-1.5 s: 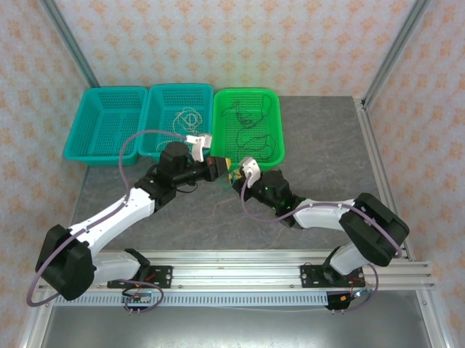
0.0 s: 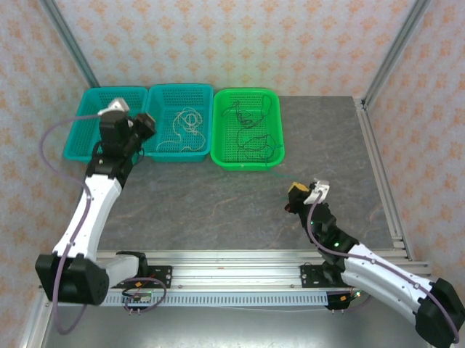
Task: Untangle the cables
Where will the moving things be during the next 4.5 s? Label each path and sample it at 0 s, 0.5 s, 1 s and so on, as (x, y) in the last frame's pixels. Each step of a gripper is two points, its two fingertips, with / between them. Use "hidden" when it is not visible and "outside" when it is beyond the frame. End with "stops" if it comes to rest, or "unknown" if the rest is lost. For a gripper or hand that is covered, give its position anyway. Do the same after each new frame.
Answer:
thin green cable: (142, 141) (120, 119) (122, 120) (124, 121) (124, 121) hidden (124, 121) stops
thin green cable: (273, 165) (253, 160) (241, 156) (231, 153) (211, 152) (147, 122) (118, 124) stops
robot's left gripper: (147, 119)/(148, 118) (104, 97)/(109, 89) (112, 102)/(121, 78) (209, 144)/(224, 131) (224, 139)/(224, 139) (155, 84)/(155, 84) (112, 90)/(113, 90) (100, 115)/(116, 96) (148, 136)/(170, 124) (137, 168)/(166, 163)
robot's right gripper: (295, 184)/(295, 184) (279, 175)/(279, 175) (266, 171)/(266, 171) (255, 167)/(255, 167) (238, 166)/(244, 165) (245, 162)/(258, 160) (256, 167)/(270, 165) (259, 171)/(274, 169) (304, 151)/(326, 159) (323, 160)/(346, 169)

